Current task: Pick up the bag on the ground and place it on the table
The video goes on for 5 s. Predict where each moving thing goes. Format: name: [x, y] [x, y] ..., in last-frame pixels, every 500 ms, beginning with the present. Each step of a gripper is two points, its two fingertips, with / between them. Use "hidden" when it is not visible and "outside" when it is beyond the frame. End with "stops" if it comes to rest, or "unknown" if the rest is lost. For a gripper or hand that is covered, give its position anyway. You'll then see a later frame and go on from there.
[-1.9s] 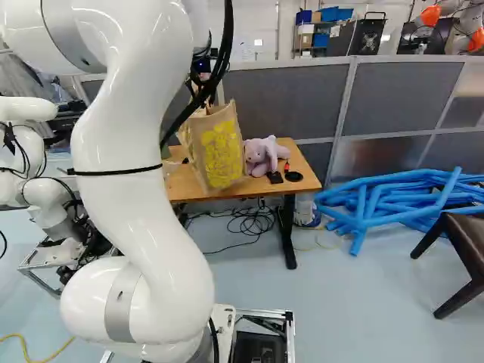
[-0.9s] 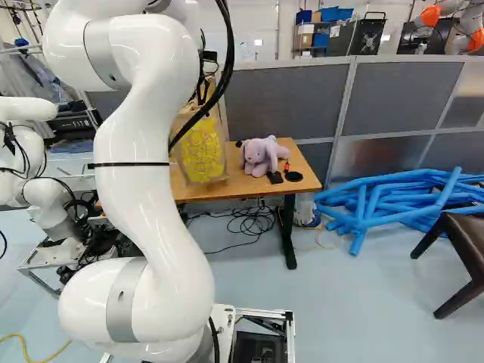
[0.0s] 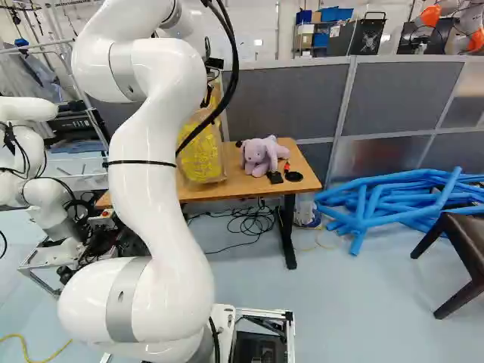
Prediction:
brown paper bag with yellow print: [198, 141] [198, 148] [198, 154] stops
black gripper with orange fingertips: [202, 107]/[206, 107] [204, 114]/[209, 114] [206, 119]/[211, 119] [202, 122]/[213, 123] [190, 129]/[216, 131] [186, 130]/[218, 132] [185, 125]/[217, 128] [184, 118]/[216, 120] [183, 110]/[216, 112] [182, 102]/[215, 104] [181, 99]/[214, 101]

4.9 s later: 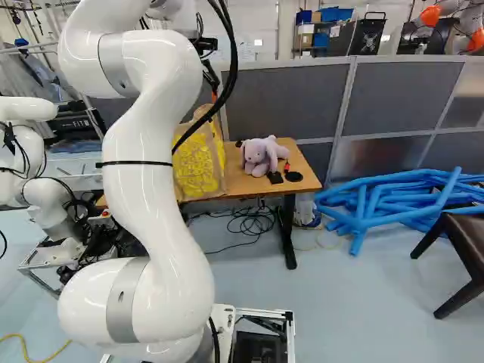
brown paper bag with yellow print: [198, 157] [198, 154] [201, 147] [204, 143] [207, 138] [209, 135] stops
black gripper with orange fingertips: [181, 99]/[214, 101] [181, 99]/[214, 101] [181, 99]/[214, 101] [181, 99]/[214, 101] [181, 99]/[214, 101] [181, 99]/[214, 101] [181, 99]/[214, 101] [181, 99]/[214, 101] [180, 99]/[214, 101] [181, 102]/[216, 105] [186, 107]/[221, 109]

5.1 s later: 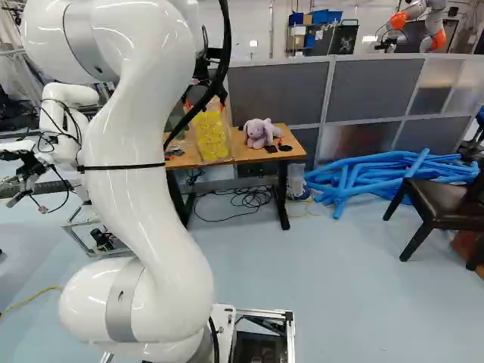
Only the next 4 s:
black gripper with orange fingertips: [187, 108]/[222, 110] [194, 115]/[228, 117] [200, 125]/[235, 127] [206, 133]/[240, 135] [211, 142]/[244, 144] [213, 154]/[245, 155] [214, 163]/[246, 165] [214, 171]/[247, 172] [213, 175]/[246, 176]

